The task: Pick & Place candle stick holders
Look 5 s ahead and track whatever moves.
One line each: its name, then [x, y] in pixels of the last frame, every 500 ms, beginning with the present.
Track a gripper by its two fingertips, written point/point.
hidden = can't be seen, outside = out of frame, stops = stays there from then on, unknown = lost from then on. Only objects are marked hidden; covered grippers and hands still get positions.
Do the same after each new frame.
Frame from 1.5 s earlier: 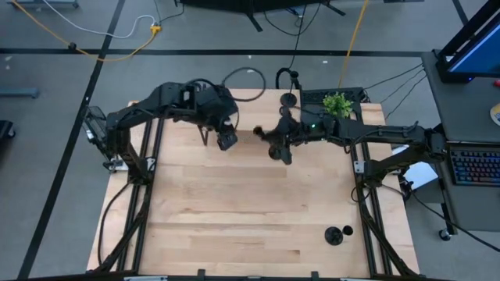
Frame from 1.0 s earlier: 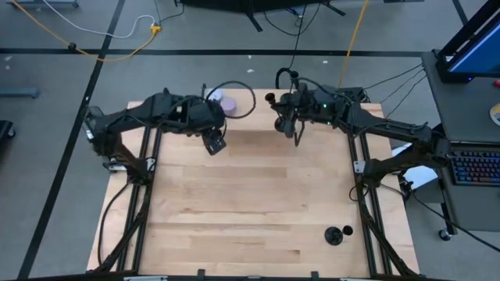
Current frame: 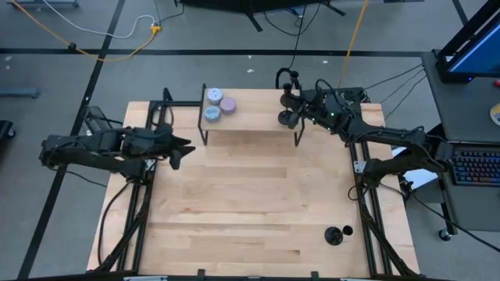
robot's right gripper: [284, 96]/[284, 95] [291, 97]/[291, 97] [294, 96]/[294, 96] [292, 97]/[292, 97] [292, 98]/[293, 97] [289, 100]/[292, 98] [289, 102]/[295, 97] [298, 118]/[302, 113] [305, 152]/[305, 145] [310, 172]/[308, 167] [315, 179]/[311, 173]

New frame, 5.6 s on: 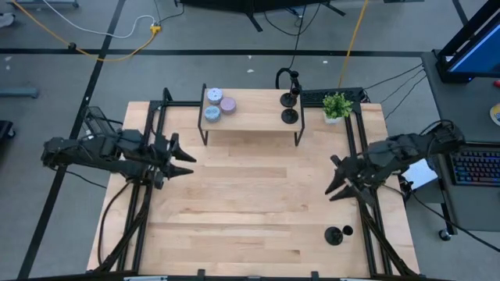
robot's left gripper: [198, 161]/[195, 171] [201, 169]/[198, 179] stops
robot's right gripper: [329, 200]/[325, 195] [352, 222]/[351, 217] [354, 226]/[355, 223] [350, 230]/[351, 226] [352, 232]/[353, 228] [354, 230]/[355, 225] [353, 227]/[355, 223] [353, 229]/[355, 225] [358, 231]/[359, 226] stops

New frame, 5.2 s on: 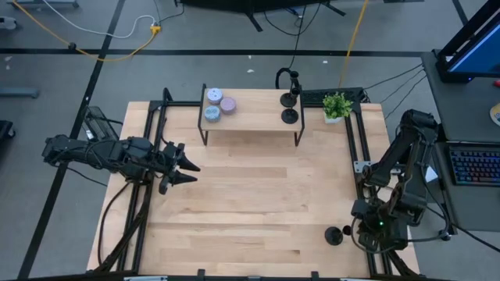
robot's right gripper: [359, 233]/[360, 228] [359, 234]/[360, 228] [354, 231]/[354, 226] [354, 235]/[355, 230] [350, 236]/[351, 230] [346, 237]/[347, 224] [343, 240]/[344, 226] [342, 240]/[344, 227] [335, 242]/[337, 229] [333, 239]/[335, 228] [333, 238]/[334, 230]

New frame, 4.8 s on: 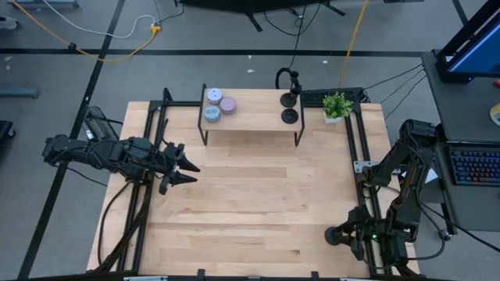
black candlestick holder: [338, 234] [343, 241] [337, 240] [320, 207] [302, 175] [287, 132] [269, 97] [265, 84] [270, 98] [273, 95] [273, 101]
robot's right gripper: [333, 238]/[335, 229] [332, 236]/[333, 231] [329, 230]/[329, 226] [318, 205]/[318, 201] [304, 172]/[305, 167] [288, 130]/[290, 126] [260, 94]/[262, 89] [254, 79]/[257, 76] [256, 91]/[258, 87] [259, 85]/[262, 80] [260, 83]/[262, 79]

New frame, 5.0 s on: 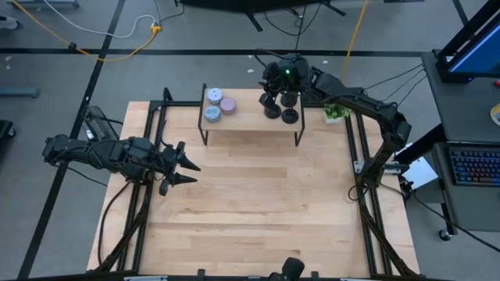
robot's right gripper: [260, 83]/[262, 79] [260, 82]/[262, 78] [257, 77]/[260, 73] [268, 92]/[269, 91] [271, 126]/[271, 126] [271, 128]/[271, 127] [270, 120]/[270, 120] [267, 124]/[267, 124] [268, 122]/[268, 122] [270, 118]/[270, 118] [266, 123]/[266, 123]

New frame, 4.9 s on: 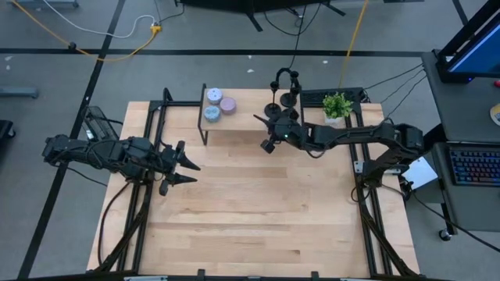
robot's left gripper: [201, 170]/[197, 180] [198, 175]/[193, 186] [185, 171]/[180, 182] [193, 175]/[188, 186] [191, 173]/[186, 183] [192, 173]/[188, 183] stops
robot's right gripper: [267, 123]/[267, 123] [287, 129]/[287, 129] [306, 148]/[306, 148] [313, 158]/[313, 158] [319, 157]/[319, 157] [315, 165]/[315, 165] [313, 167]/[313, 167] stops

